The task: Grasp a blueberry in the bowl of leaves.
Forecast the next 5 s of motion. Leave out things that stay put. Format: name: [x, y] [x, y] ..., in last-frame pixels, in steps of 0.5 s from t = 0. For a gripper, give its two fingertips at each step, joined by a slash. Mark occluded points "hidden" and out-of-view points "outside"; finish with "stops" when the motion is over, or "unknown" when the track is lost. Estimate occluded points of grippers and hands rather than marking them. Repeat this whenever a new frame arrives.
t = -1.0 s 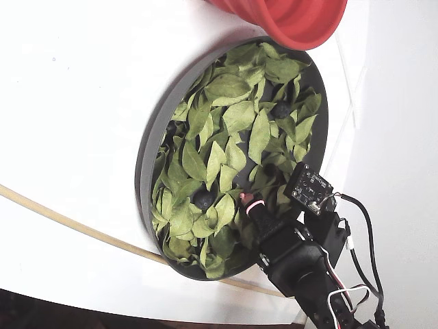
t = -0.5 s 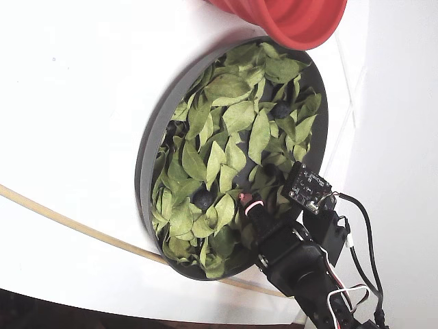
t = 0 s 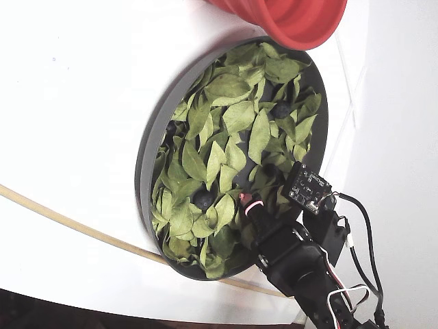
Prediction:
dark blueberry: [271, 171] [271, 171] [271, 171] [271, 171] [271, 171] [271, 171] [271, 171] [271, 171] [271, 171] hidden [270, 159]
gripper: [256, 212]/[252, 207] [259, 213]/[255, 207] [259, 216]/[255, 209] [285, 203]/[281, 197] [297, 192]/[293, 184] [289, 186]/[285, 178] [292, 176]/[288, 167] [283, 176]/[280, 167] [283, 172]/[280, 163] [277, 172]/[273, 163] [275, 174]/[272, 165]

